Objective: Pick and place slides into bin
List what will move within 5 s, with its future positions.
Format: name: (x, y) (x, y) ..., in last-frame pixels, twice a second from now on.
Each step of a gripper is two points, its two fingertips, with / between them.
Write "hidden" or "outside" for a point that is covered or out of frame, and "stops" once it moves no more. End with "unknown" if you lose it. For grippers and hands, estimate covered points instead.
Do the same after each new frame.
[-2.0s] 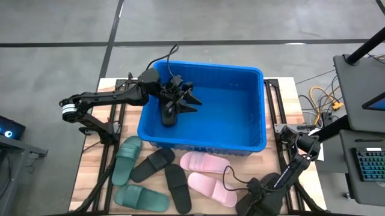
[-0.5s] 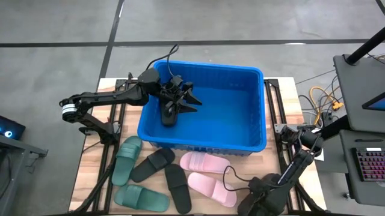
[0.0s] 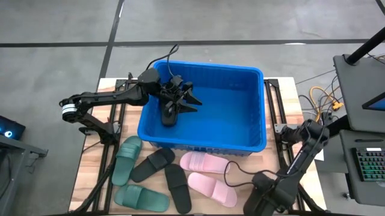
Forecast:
black slide sandal: (260, 200) (257, 206) (253, 203) (250, 183) (247, 163) (242, 144) (239, 129) (238, 121) (231, 118) (223, 113) (221, 109)
robot's left gripper: (200, 105)/(196, 110) (200, 105)/(196, 110) (200, 105)/(196, 110) (200, 104)/(196, 110) (200, 104)/(196, 110) (200, 100)/(196, 105) (199, 84)/(195, 92) (198, 77)/(199, 86) (199, 89)/(200, 97) (204, 97)/(205, 106) (203, 91)/(204, 99)
robot's right gripper: (271, 192)/(271, 191) (262, 191)/(262, 191) (254, 186)/(254, 186) (248, 179)/(248, 179) (247, 153)/(247, 153) (242, 125)/(242, 125) (246, 114)/(246, 114) (245, 109)/(245, 109) (237, 107)/(237, 107) (229, 102)/(229, 102) (227, 96)/(227, 96)

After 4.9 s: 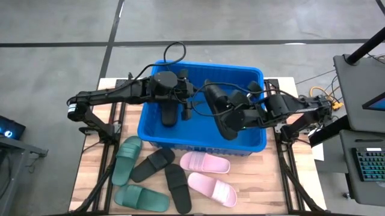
black slide sandal: (221, 109) (221, 108) (221, 107) (219, 107) (217, 106) (212, 103) (208, 102) stops
robot's left gripper: (203, 92)/(204, 100) (205, 91)/(206, 100) (211, 92)/(212, 101) (213, 91)/(215, 101) (212, 92)/(213, 101) (208, 86)/(210, 95) (207, 84)/(210, 93) (207, 84)/(209, 93) (208, 87)/(209, 91) stops
robot's right gripper: (227, 96)/(227, 96) (227, 96)/(228, 96) (226, 95)/(227, 95) (225, 95)/(226, 95) (221, 94)/(221, 94) (219, 94)/(219, 94) (215, 96)/(215, 96) stops

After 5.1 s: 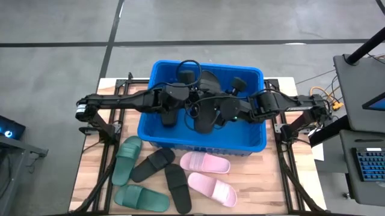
black slide sandal: (206, 101) (203, 99) (199, 96) (196, 94) (192, 95) (188, 96) (184, 96) (181, 96) (178, 97) (185, 94) (190, 96)
robot's left gripper: (207, 88)/(207, 88) (205, 87)/(205, 87) (199, 82)/(199, 82) (203, 82)/(203, 82) (197, 83)/(197, 83) (185, 85)/(185, 85) (185, 86)/(185, 86) (178, 85)/(178, 85) (175, 86)/(175, 86) (182, 84)/(182, 84) (190, 86)/(190, 86)
robot's right gripper: (213, 98)/(214, 95) (213, 99)/(217, 92) (229, 93)/(233, 87) (232, 94)/(236, 89) (237, 94)/(241, 89) (240, 91)/(244, 87) (236, 93)/(240, 89) stops

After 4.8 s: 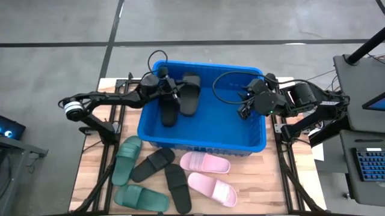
black slide sandal: (189, 94) (191, 98) (189, 99) (188, 102) (189, 105) stops
robot's left gripper: (187, 84)/(187, 84) (190, 87)/(190, 87) (189, 89)/(189, 89) (188, 94)/(188, 94) (190, 95)/(190, 95) (190, 93)/(191, 99) (188, 94)/(188, 103) (188, 91)/(190, 99) (189, 95)/(189, 95) (185, 92)/(185, 92) (187, 95)/(187, 95)

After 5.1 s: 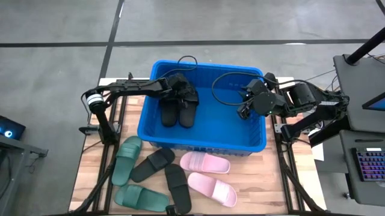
robot's left gripper: (187, 95)/(187, 95) (184, 89)/(184, 89) (187, 92)/(187, 92) (195, 84)/(195, 84) (178, 75)/(176, 82) (164, 77)/(163, 83) (164, 79)/(162, 85) (168, 81)/(167, 87) (168, 86)/(167, 92) (167, 88)/(165, 93) (159, 109)/(155, 112)
robot's right gripper: (238, 91)/(240, 89) (238, 91)/(240, 89) (238, 92)/(240, 89) (238, 91)/(240, 89) (238, 94)/(240, 92) (231, 122)/(232, 119) (238, 168)/(236, 164) (230, 125)/(230, 123) (243, 123)/(242, 121) (241, 133)/(236, 125) (240, 136)/(234, 127)

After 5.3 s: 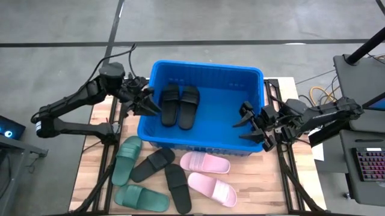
robot's left gripper: (160, 112)/(156, 115) (159, 120)/(155, 122) (153, 131)/(149, 132) (149, 144)/(146, 145) (168, 127)/(164, 133) (171, 143)/(169, 149) (145, 151)/(146, 156) (131, 145)/(132, 151) (128, 149)/(129, 154) (128, 154)/(128, 160) (127, 153)/(127, 159)

